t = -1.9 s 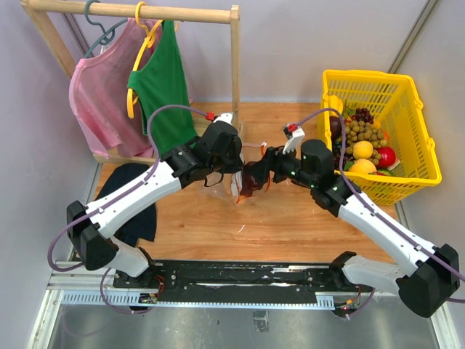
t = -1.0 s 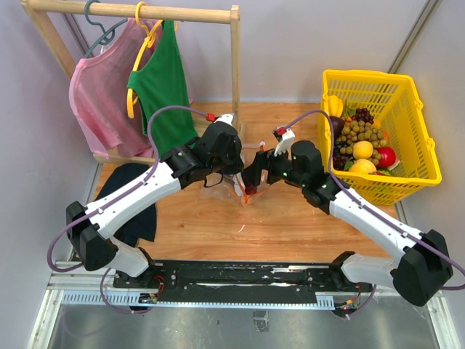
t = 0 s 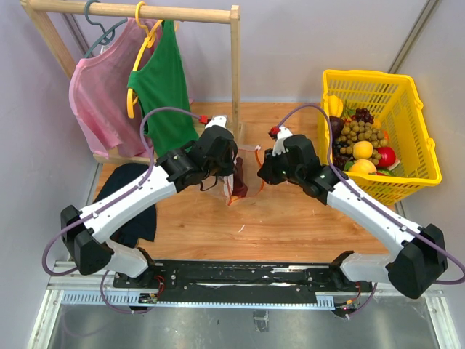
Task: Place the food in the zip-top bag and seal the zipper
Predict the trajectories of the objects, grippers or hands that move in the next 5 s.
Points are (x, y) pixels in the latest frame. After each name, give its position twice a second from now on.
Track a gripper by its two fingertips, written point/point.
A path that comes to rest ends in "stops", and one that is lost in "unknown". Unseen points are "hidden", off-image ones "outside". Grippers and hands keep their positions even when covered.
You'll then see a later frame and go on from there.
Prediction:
clear zip-top bag with orange zipper: (234, 175) (239, 171) (240, 169) (237, 168) (230, 180) (221, 179) (216, 180) stops
dark red meat slice: (238, 179) (247, 171) (246, 170) (241, 171) (235, 184) (225, 185) (219, 185) stops
dark purple round fruit: hidden (235, 177) (232, 175) (228, 173) (215, 186) (205, 182) (199, 182) stops
small tan egg: (234, 200) (241, 196) (240, 196) (234, 197) (240, 204) (227, 203) (218, 205) stops
robot's left gripper: (233, 164)/(233, 164) (218, 165)/(218, 165) (220, 165)/(220, 165) (222, 163)/(222, 163) (222, 173)/(222, 173) (216, 164)/(216, 164) (214, 165)/(214, 165) (212, 168)/(212, 168) stops
robot's right gripper: (258, 173)/(260, 172) (258, 150)/(258, 150) (253, 158)/(254, 158) (249, 156)/(249, 156) (249, 165)/(250, 164) (251, 165)/(255, 163) (273, 153)/(289, 145) (345, 145)/(370, 146) (357, 141)/(384, 149) (348, 147)/(374, 153) (350, 147)/(367, 151)

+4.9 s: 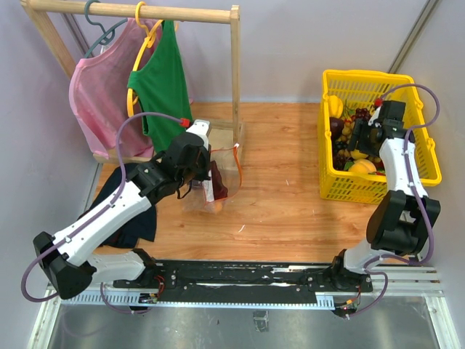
clear zip-top bag with orange zipper: (213, 181) (214, 181) (214, 181) (214, 182) (213, 182) (212, 182) (211, 182) (211, 181) (211, 181) (215, 179) (223, 180)
dark red meat slice: (218, 182) (219, 182) (219, 183) (219, 184) (220, 185) (220, 186) (219, 186) (217, 186) (217, 185) (220, 180) (231, 185)
dark purple round fruit: (198, 181) (198, 181) (198, 181) (198, 182) (198, 180) (198, 178) (198, 177) hidden hidden hidden (233, 175)
small tan egg: (217, 207) (217, 207) (218, 208) (218, 208) (219, 207) (220, 205) (220, 204) (215, 205) (214, 205) (220, 203) (227, 205)
yellow lemon: (359, 151) (362, 143) (333, 139) (305, 135) (270, 150) (242, 165) (221, 178) (204, 183) (195, 185) (199, 185) (215, 189)
robot's right gripper: (349, 148)/(367, 153) (354, 138)/(371, 143) (351, 122)/(369, 126) (297, 133)/(313, 129) (239, 165)/(249, 153) (214, 180)/(222, 166) (214, 186)/(224, 170) (213, 188)/(225, 169) (231, 173)/(247, 157) (237, 166)/(238, 166) (240, 158)/(240, 157)

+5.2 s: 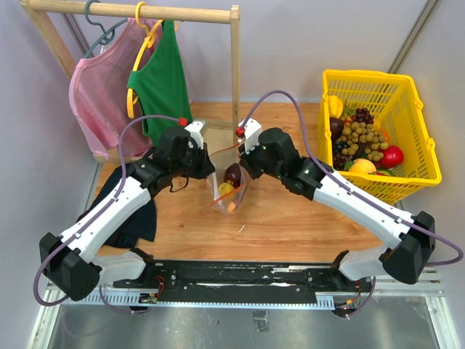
dark red meat slice: (237, 189) (232, 191) (227, 193) (220, 196) (215, 198) (215, 198) (215, 198) (215, 198) (220, 196) (226, 194) (231, 192)
dark purple round fruit: (233, 175) (230, 176) (227, 176) (225, 176) (223, 176) (222, 177) (222, 177) (222, 177) (225, 175) (229, 174) (234, 173)
small tan egg: (231, 207) (222, 208) (214, 209) (205, 208) (201, 207) (201, 207) (201, 207) (201, 207) (205, 207) (210, 207) (217, 206)
yellow lemon: (226, 191) (220, 191) (214, 191) (209, 189) (206, 188) (206, 188) (206, 188) (206, 188) (208, 190) (212, 190) (217, 189)
orange peach with green leaf: (363, 169) hidden hidden (363, 169) (362, 169) (359, 169) (355, 169) (352, 167) (354, 154) (316, 150) (266, 151)
robot's left gripper: (214, 168)/(214, 168) (213, 166)/(213, 166) (212, 168)/(212, 168) (212, 168)/(212, 168) (211, 169)/(211, 169) (211, 169)/(211, 169) (211, 169)/(211, 169) (211, 169)/(211, 169) (214, 168)/(214, 168) (221, 159)/(221, 159) (226, 162)/(226, 162)
robot's right gripper: (240, 162)/(241, 161) (246, 163)/(247, 161) (265, 157)/(278, 148) (330, 147)/(352, 144) (347, 161)/(375, 162) (341, 164)/(370, 166) (340, 167)/(366, 169) (342, 161)/(364, 164) (347, 141)/(371, 146) (317, 134)/(340, 133) (254, 155)/(271, 143)

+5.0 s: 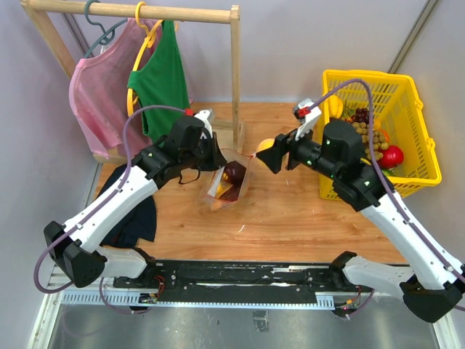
dark red meat slice: (231, 192) (231, 194) (232, 197) (232, 197) (232, 196) (233, 195) (235, 191) (237, 186) (238, 184) (238, 184) (231, 191)
orange peach with green leaf: (268, 150) (238, 170) (233, 180) (228, 189) (224, 194) (224, 194) (222, 192) (219, 190) stops
robot's left gripper: (226, 162)/(226, 162) (227, 164)/(227, 164) (225, 165)/(225, 165) (223, 164)/(223, 164) (221, 167)/(221, 167) (221, 167)/(221, 167) (219, 167)/(219, 167) (206, 171)/(206, 171) (206, 167)/(206, 167) (206, 166)/(206, 166) (212, 165)/(212, 165)
robot's right gripper: (259, 153)/(276, 141) (228, 172)/(241, 157) (223, 182)/(236, 169) (220, 183)/(236, 165) (235, 171)/(253, 156) (242, 190)/(252, 185) (241, 188)/(241, 188) (245, 175)/(246, 175) (241, 173)/(241, 173) (247, 170)/(250, 169) (273, 160)/(288, 152)

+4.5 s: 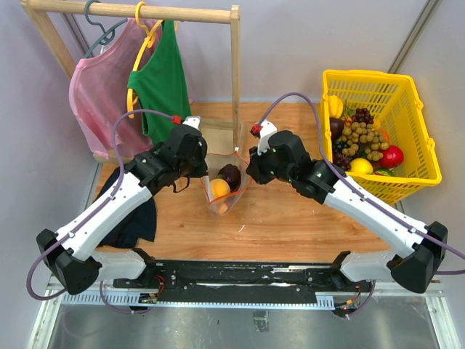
clear zip-top bag with orange zipper: (226, 182) (223, 184) (220, 187) stops
dark red meat slice: (238, 184) (231, 191) (224, 199) (220, 200) stops
small tan egg: (222, 209) (213, 209) (203, 210) (200, 210) stops
robot's right gripper: (247, 170)/(249, 169) (272, 161)/(287, 153) (345, 148)/(370, 146) (357, 156)/(386, 157) (360, 172)/(388, 170) (371, 174)/(390, 173) (382, 171)/(383, 171) (372, 171)/(390, 170) (368, 181)/(390, 180) (385, 179)/(394, 180) (386, 168)/(394, 169)

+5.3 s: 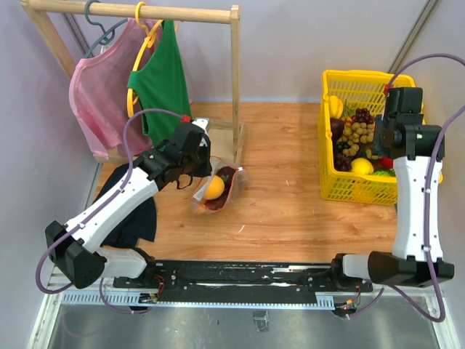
clear zip-top bag with orange zipper: (219, 186) (219, 184) (220, 182) (220, 182) (220, 184) (221, 185) (222, 186) (223, 186) (223, 186) (226, 186) (230, 183)
dark red meat slice: (219, 201) (219, 198) (220, 196) (222, 196) (225, 197) (228, 197) (230, 197) (230, 198) (231, 197) (236, 192) (240, 185)
small tan egg: (199, 209) (200, 207) (202, 205) (204, 206) (208, 208) (213, 209) (218, 211) (215, 211) (215, 211) (222, 212) (230, 208)
red chili pepper: hidden (328, 140) (261, 159) (234, 175) (233, 173) (234, 181) (235, 189) (233, 189) (234, 189) (236, 185) (238, 180)
robot's left gripper: (211, 168)/(211, 168) (211, 164)/(211, 164) (213, 162)/(213, 162) (214, 163)/(214, 163) (219, 165)/(219, 165) (224, 168)/(224, 168) (223, 168)/(223, 168) (223, 168)/(223, 168) (223, 168)/(223, 168) (212, 170)/(214, 170) (207, 165)/(207, 165)
robot's right gripper: (381, 150)/(390, 151) (326, 144)/(333, 142) (263, 164)/(268, 159) (236, 180)/(241, 176) (234, 175)/(240, 171) (234, 173)/(240, 169) (231, 176)/(246, 167) (234, 174)/(250, 164) (240, 185)/(250, 180) (246, 175)/(246, 175) (250, 166)/(251, 166)

